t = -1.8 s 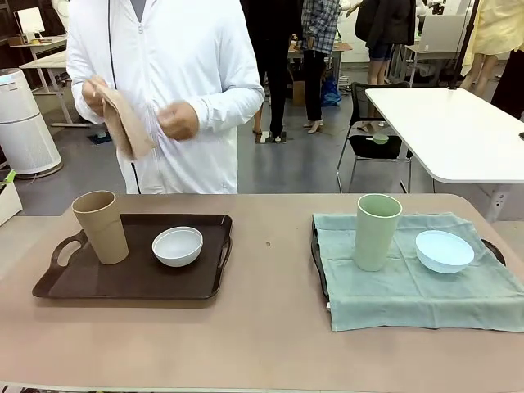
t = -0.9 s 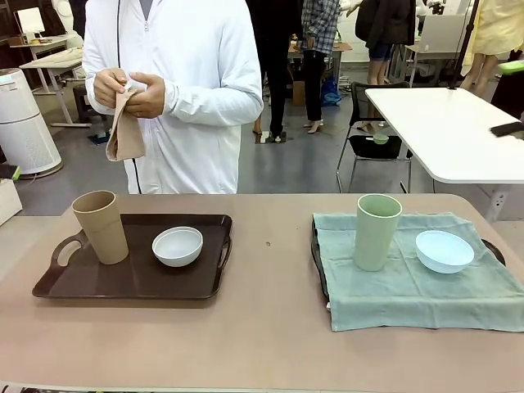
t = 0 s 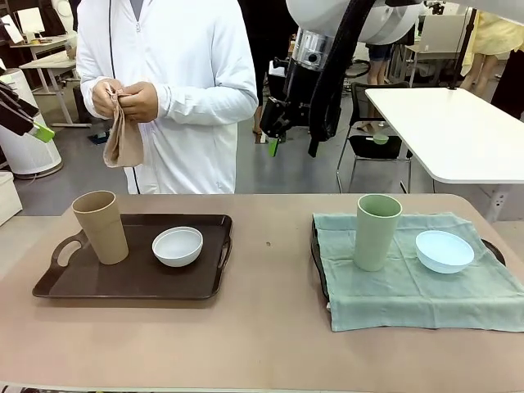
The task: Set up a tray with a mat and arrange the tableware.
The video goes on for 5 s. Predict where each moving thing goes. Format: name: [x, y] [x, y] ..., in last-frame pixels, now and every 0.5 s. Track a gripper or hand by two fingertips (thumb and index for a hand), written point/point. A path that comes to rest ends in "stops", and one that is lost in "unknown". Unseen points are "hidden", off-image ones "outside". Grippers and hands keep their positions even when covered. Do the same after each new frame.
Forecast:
beige cloth mat: [124, 134] [121, 132] [117, 130] [124, 133] [136, 139] [148, 146] [144, 149] [142, 147] [142, 134] [140, 131] [139, 120]
hand on the left: [120, 88]/[115, 101] [85, 75]/[79, 83] [49, 61]/[44, 66] [56, 59]/[50, 64] [90, 64]/[85, 72] [124, 70]/[120, 79] [123, 75]/[122, 86] [116, 72]/[116, 84] [89, 64]/[94, 80] [67, 59]/[73, 76] [56, 56]/[66, 67]
hand on the right: [121, 91]/[119, 98] [145, 110]/[143, 117] [170, 129]/[168, 136] [167, 122]/[166, 130] [146, 98]/[145, 107] [125, 74]/[125, 84] [125, 80]/[128, 90] [133, 76]/[136, 85] [167, 68]/[167, 75] [206, 73]/[205, 79] [214, 65]/[213, 73]
robot's left gripper: [50, 137]/[37, 115] [56, 139]/[46, 119] [20, 162]/[37, 142] [18, 163]/[37, 142] [43, 211]/[73, 194] [43, 211]/[73, 194] [49, 219]/[73, 204] [60, 225]/[85, 211] [68, 230]/[93, 214] [75, 228]/[98, 212] [91, 228]/[111, 210]
robot's right gripper: [312, 155]/[273, 154] [314, 158]/[275, 156] [243, 184]/[201, 188] [240, 182]/[200, 185] [225, 210]/[186, 215] [225, 212]/[187, 217] [222, 230]/[185, 237] [223, 234]/[186, 241] [220, 239]/[183, 245] [219, 238]/[181, 244] [218, 235]/[182, 240]

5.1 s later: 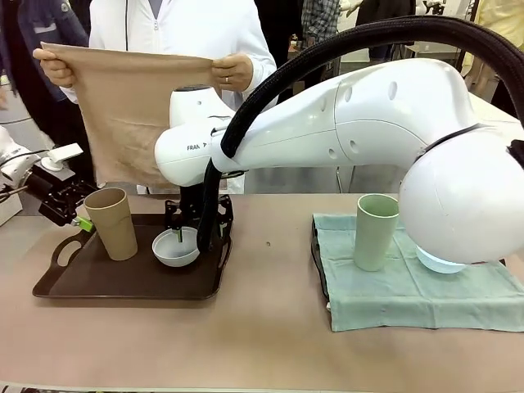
tall tan cup: [112, 223] [114, 223] [116, 223] [117, 223] [116, 222] [95, 204] [63, 172] [41, 154] stops
small white bowl: [178, 246] [178, 246] [178, 246] [176, 246] [173, 246] [165, 228] [155, 192] [156, 166] stops
beige cloth mat: [139, 117] [150, 131] [156, 141] [147, 136] [148, 144] [159, 142] [163, 157] [143, 207] [131, 248] [133, 271] [133, 271]
hand on the left: [55, 56]/[65, 66] [75, 64]/[81, 73] [90, 66]/[94, 74] [86, 52]/[92, 60] [94, 78]/[91, 86] [92, 83]/[95, 91] [70, 108]/[73, 117] [39, 196]/[36, 205] [33, 256]/[16, 274] [52, 265]/[15, 300] outside
hand on the right: [214, 63]/[213, 70] [202, 72]/[199, 81] [198, 85]/[194, 95] [216, 107]/[214, 115] [213, 103]/[212, 111] [210, 89]/[210, 98] [214, 119]/[213, 129] [219, 205]/[223, 214] [209, 267]/[210, 278] [208, 274]/[218, 305] [250, 170]/[248, 177]
robot's left gripper: [92, 228]/[113, 211] [105, 234]/[126, 217] [120, 232]/[126, 227] [122, 231]/[126, 228] [116, 233]/[127, 224] [92, 219]/[113, 204] [42, 176]/[71, 156] [28, 172]/[60, 151] stops
robot's right gripper: [219, 235]/[182, 239] [221, 240]/[185, 245] [202, 248]/[202, 248] [203, 248]/[200, 249] [199, 246]/[197, 246] [193, 235]/[191, 235] [185, 173]/[182, 174] [190, 164]/[188, 164] stops

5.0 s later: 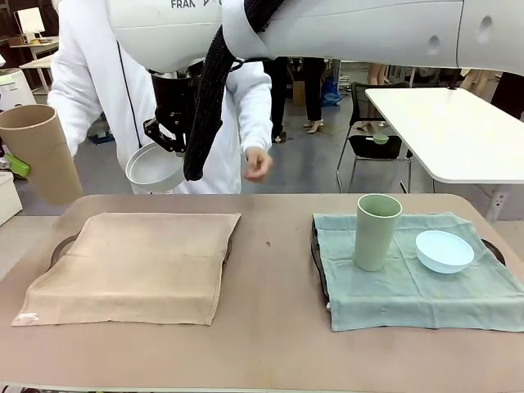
tall tan cup: [41, 153] [41, 153] [41, 153] [49, 167] [68, 190] [82, 206] [91, 217] [107, 228] stops
small white bowl: [156, 166] [156, 166] [156, 166] [157, 176] [159, 200] [163, 220] [168, 234] [174, 246] stops
hand on the left: outside [117, 157]/[120, 165] [113, 166]/[117, 174] [119, 184]/[117, 192] [136, 190]/[130, 197] [144, 187]/[139, 195] [144, 188]/[140, 196] [125, 194]/[120, 202] [129, 196]/[124, 204] [136, 195]/[130, 203] [143, 196]/[137, 204]
hand on the right: [250, 170]/[248, 177] [243, 147]/[237, 156] [244, 164]/[243, 173] [249, 184]/[252, 191] [255, 192]/[260, 199] [252, 193]/[257, 201] [242, 196]/[248, 204] [232, 198]/[237, 205] [236, 199]/[242, 206] [242, 200]/[247, 207] outside
robot's left gripper: [29, 172]/[61, 151] [29, 172]/[61, 151] [29, 172]/[61, 151] [32, 177]/[64, 156] [66, 215]/[94, 193] [69, 216]/[96, 194] [85, 235]/[107, 212] [98, 246]/[122, 222] [94, 246]/[117, 223] [85, 243]/[103, 225] [26, 209]/[38, 195]
robot's right gripper: [190, 164]/[188, 165] [190, 164]/[188, 165] [190, 164]/[188, 165] [190, 168]/[188, 169] [188, 208]/[185, 208] [190, 213]/[188, 213] [193, 233]/[191, 233] [209, 239]/[182, 243] [205, 238]/[181, 241] [204, 224]/[167, 228] [232, 203]/[190, 210]

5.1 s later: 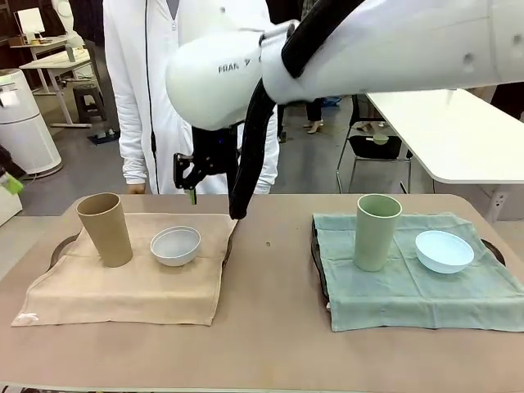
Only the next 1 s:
robot's left gripper: [19, 195]/[27, 182] [36, 186]/[16, 166] [31, 194]/[9, 172]

